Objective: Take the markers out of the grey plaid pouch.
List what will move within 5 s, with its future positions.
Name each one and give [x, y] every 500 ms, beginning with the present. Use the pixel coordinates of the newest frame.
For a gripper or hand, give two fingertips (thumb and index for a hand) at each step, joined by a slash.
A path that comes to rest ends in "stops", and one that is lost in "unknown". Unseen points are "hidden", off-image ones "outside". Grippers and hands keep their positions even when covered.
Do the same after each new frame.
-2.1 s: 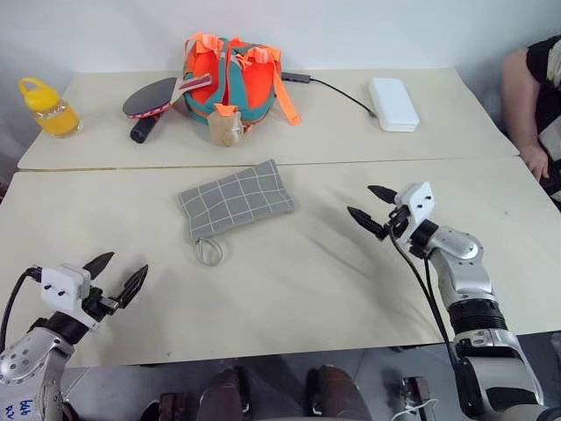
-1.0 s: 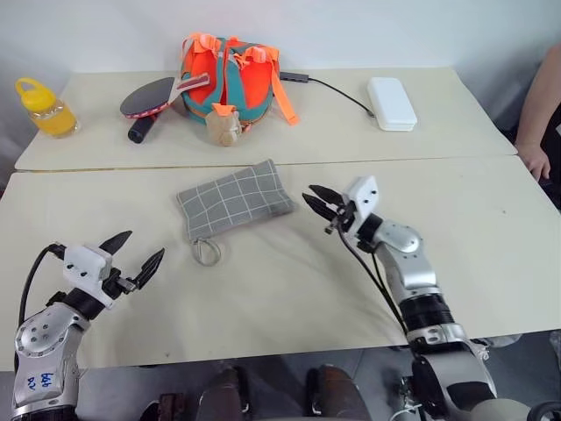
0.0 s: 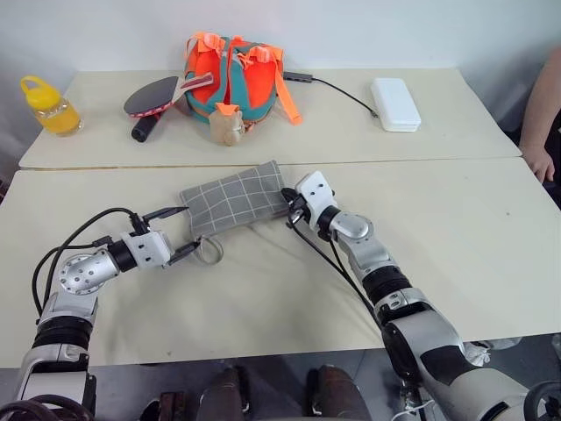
grey plaid pouch: [237, 199] [237, 195] [239, 193] [245, 193] [250, 193] [255, 195] [257, 202] [261, 202] [264, 203] [267, 203] [299, 201]
left gripper: [188, 208]/[201, 242] [200, 212]/[207, 230] [203, 212]/[207, 221] [205, 201]/[211, 218] [206, 190]/[215, 214] [205, 192]/[217, 211] [212, 202]/[219, 215] [217, 204]/[223, 217] [219, 207]/[223, 216] [220, 210]/[223, 215] [255, 222]/[257, 226]
right gripper: [282, 193]/[281, 189] [283, 192]/[283, 189] [284, 193]/[284, 189] [285, 194]/[284, 189] [286, 196]/[285, 190] [289, 197]/[289, 191] [291, 201]/[291, 195] [294, 201]/[294, 195] [295, 201]/[295, 196] [297, 202]/[297, 197] [313, 209]/[320, 190]

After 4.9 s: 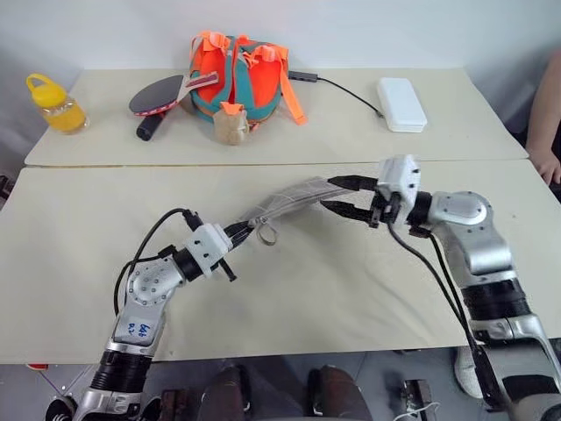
grey plaid pouch: [296, 200] [309, 205] [309, 205] [284, 210] [277, 209] [285, 208] [298, 209] [309, 207] [317, 200] [340, 219] [340, 225]
left gripper: [252, 221]/[254, 225] [265, 225]/[266, 229] [265, 223]/[266, 227] [230, 224]/[231, 229] [223, 220]/[225, 224] [236, 217]/[238, 221] [255, 218]/[257, 223] [263, 217]/[265, 221] [268, 216]/[270, 220] [300, 227]/[302, 232] [296, 238]/[298, 242]
right gripper: [320, 202]/[327, 181] [284, 240]/[295, 226] [276, 234]/[279, 230] [340, 222]/[343, 217] [346, 206]/[350, 191] [314, 202]/[316, 191] [281, 215]/[281, 208] [286, 217]/[284, 205] [292, 208]/[292, 197] [316, 225]/[311, 215] [313, 238]/[309, 225]

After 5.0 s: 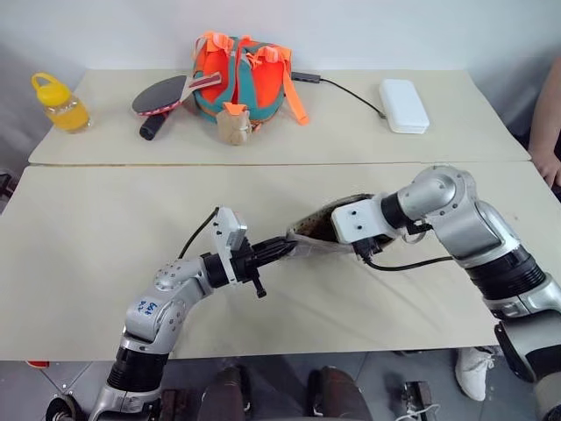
grey plaid pouch: [340, 225] [337, 225] [338, 227] [338, 228] [337, 232] [337, 232] [310, 218] [315, 212] [305, 208] stops
black marker with red cap: hidden hidden hidden hidden hidden hidden [319, 211] [325, 202] [371, 196] [378, 200] [377, 201]
left gripper: [296, 238]/[298, 242] [295, 238]/[297, 242] [295, 236]/[297, 241] [295, 235]/[297, 239] [296, 238]/[298, 243] [295, 238]/[296, 243] [261, 221]/[263, 225] [262, 221]/[264, 225] [251, 218]/[253, 222] stops
right gripper: [313, 238]/[309, 225] [311, 239]/[308, 229] [311, 241]/[307, 229] [311, 243]/[306, 229] [312, 246]/[307, 232] [309, 242]/[307, 236] [307, 219]/[307, 212] [313, 204]/[313, 197] [359, 196]/[361, 189] [367, 194]/[371, 185] [360, 183]/[367, 158]

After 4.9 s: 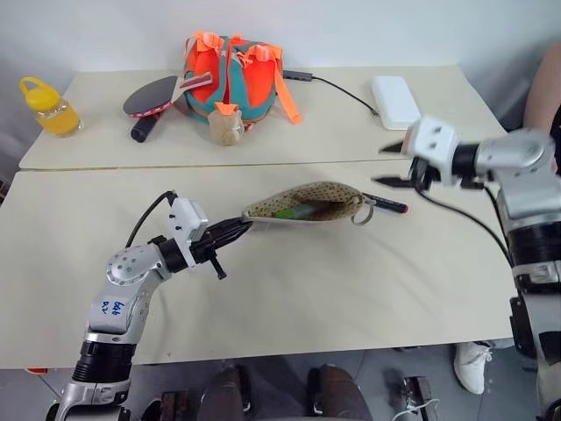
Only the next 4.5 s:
grey plaid pouch: [305, 204] [307, 206] [325, 216] [331, 232] [333, 237] [332, 231] [300, 213] [249, 188] [227, 190] [222, 194]
green-capped highlighter: [300, 210] hidden hidden hidden hidden [333, 238] [342, 206] [351, 166] [363, 206] [364, 232]
left gripper: [251, 218]/[252, 223] [259, 215]/[260, 219] [280, 231]/[282, 235] [285, 240]/[287, 244] [289, 245]/[291, 250] [288, 242]/[290, 247] [254, 221]/[256, 225] [199, 193]/[202, 198] [193, 209]/[194, 216] [193, 218]/[198, 232]
right gripper: [371, 179]/[379, 151] [318, 202]/[320, 188] [311, 225]/[307, 210] [311, 242]/[306, 228] [310, 248]/[307, 236] [316, 243]/[314, 232] [326, 212]/[327, 197] [332, 174]/[337, 153] [347, 213]/[350, 196] [351, 240]/[352, 221]
person's hand: outside [559, 184]/[552, 189] [559, 183]/[551, 187] [559, 183]/[550, 188] [558, 183]/[548, 187] [559, 185]/[551, 189] outside outside [550, 178]/[540, 182] [550, 178]/[539, 182]

